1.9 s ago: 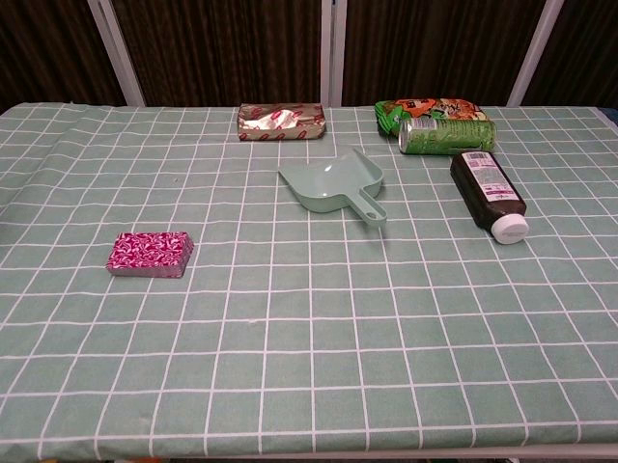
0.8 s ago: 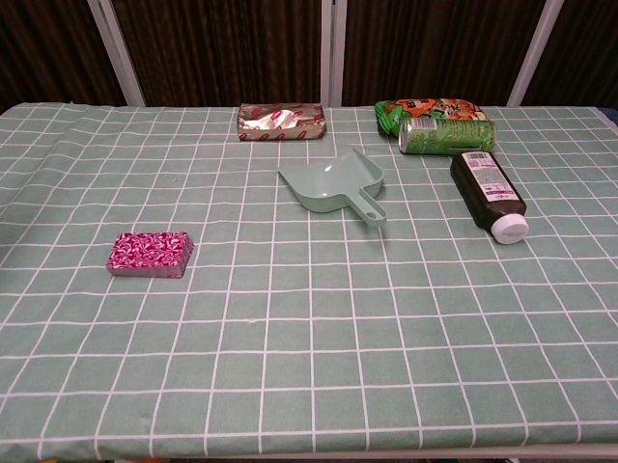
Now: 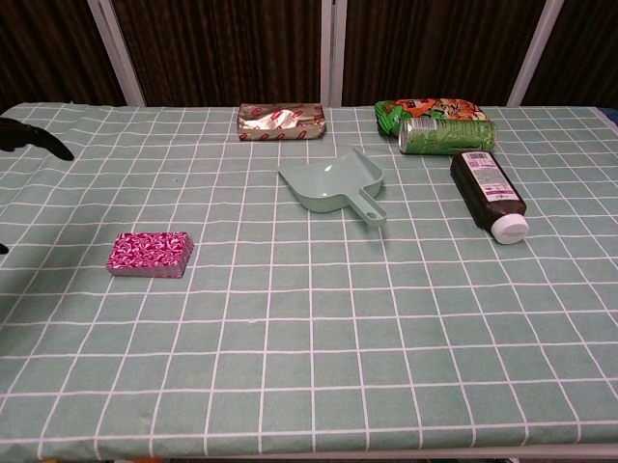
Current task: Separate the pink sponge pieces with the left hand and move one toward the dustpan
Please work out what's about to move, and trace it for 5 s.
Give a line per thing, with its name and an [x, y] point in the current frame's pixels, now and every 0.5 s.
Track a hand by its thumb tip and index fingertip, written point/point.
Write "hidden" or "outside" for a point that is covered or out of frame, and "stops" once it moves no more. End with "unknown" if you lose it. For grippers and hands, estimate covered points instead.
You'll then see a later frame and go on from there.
pink patterned sponge piece: [150, 251] [150, 251] [150, 251] [150, 251] [149, 251] [148, 252] [147, 251] [133, 241] [123, 227] [80, 180] [100, 191]
left five-fingered robot hand: [8, 251]/[71, 158] [107, 263]/[149, 188] [130, 259]/[157, 202] [145, 272]/[166, 221] [152, 271]/[165, 229] [154, 272]/[163, 232] [155, 270]/[160, 231] [143, 259]/[148, 220] [132, 245]/[137, 206] [92, 198]/[92, 160] [82, 184]/[98, 132]

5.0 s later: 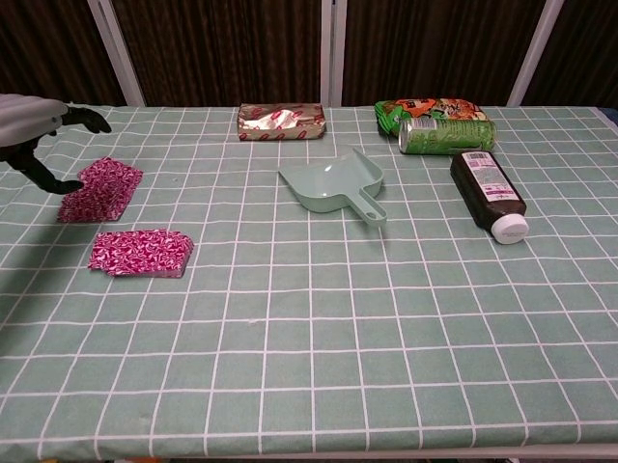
pink patterned sponge piece: [141, 253] [141, 253] [141, 253] [141, 253] [141, 254] [140, 253] [140, 251] [143, 242] [152, 218] [169, 195] [197, 185]
left five-fingered robot hand: [82, 184]/[98, 132] [102, 230]/[125, 184] [126, 267]/[147, 220] [133, 276]/[149, 233] [136, 278]/[149, 234] [139, 276]/[150, 234] [141, 273]/[150, 233] [145, 262]/[154, 224] [154, 239]/[162, 200] [170, 214]/[178, 178] [199, 205]/[205, 170]

